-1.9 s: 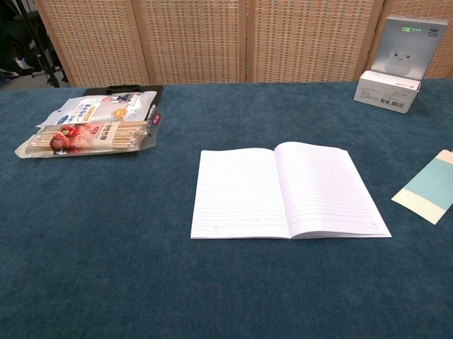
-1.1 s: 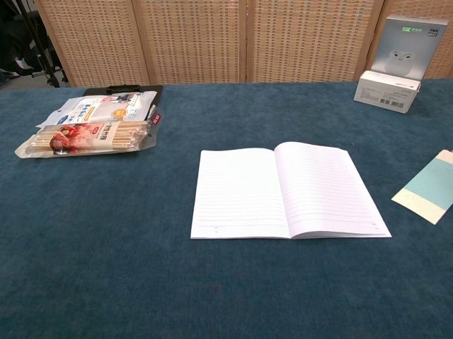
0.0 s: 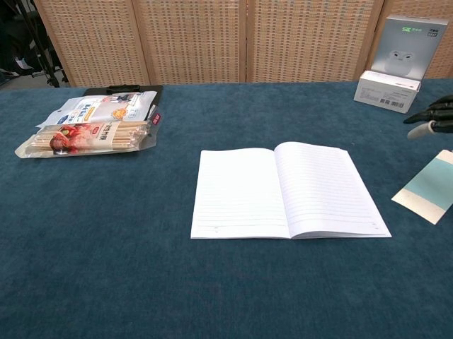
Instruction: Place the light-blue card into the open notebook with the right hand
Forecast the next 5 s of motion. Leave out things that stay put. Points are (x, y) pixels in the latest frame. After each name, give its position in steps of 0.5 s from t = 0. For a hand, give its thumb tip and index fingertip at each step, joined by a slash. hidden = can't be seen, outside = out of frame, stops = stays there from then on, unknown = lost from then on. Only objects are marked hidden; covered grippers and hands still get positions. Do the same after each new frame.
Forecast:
light-blue card with cream ends and pink tassel: (439, 185) (439, 185) (439, 185) (439, 185) (438, 185) (431, 178) (399, 148) (333, 101) (274, 128) (260, 150) (271, 171)
right robot hand: (452, 152)/(408, 137) (452, 179)/(402, 164) (452, 184)/(403, 167) (452, 191)/(409, 173) (452, 197)/(412, 179) (444, 194)/(405, 174) (412, 166)/(376, 144) (346, 117)/(310, 97) (294, 136)/(251, 130) (281, 156)/(238, 162) (289, 173)/(249, 188)

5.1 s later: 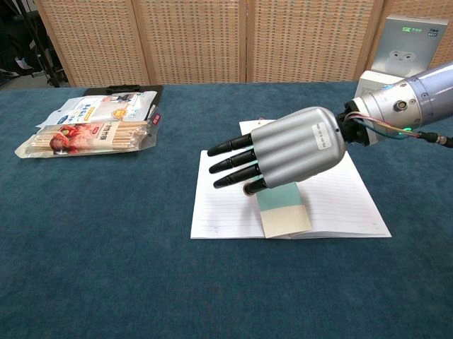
light-blue card with cream ends and pink tassel: (273, 175) (270, 177) (251, 196) (251, 196) (251, 196) (251, 196) (256, 195) (263, 194) stops
right robot hand: (292, 177)/(252, 194) (290, 177)/(248, 195) (289, 161)/(218, 172) (267, 120)/(211, 124) (277, 144)/(234, 151) (266, 161)/(228, 168) (276, 166)/(241, 173) (287, 168)/(252, 173) (290, 169)/(254, 173) (286, 166)/(253, 169) (286, 168)/(253, 170)

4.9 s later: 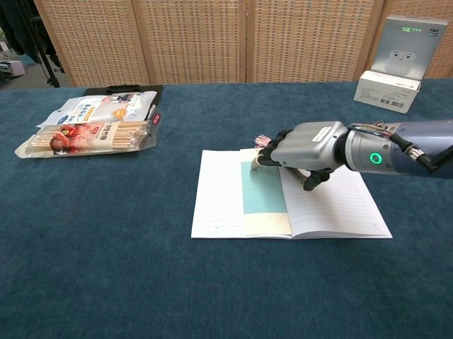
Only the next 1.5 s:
right robot hand: (286, 167)/(253, 169) (287, 171)/(253, 173) (277, 164)/(244, 164) (270, 123)/(229, 113)

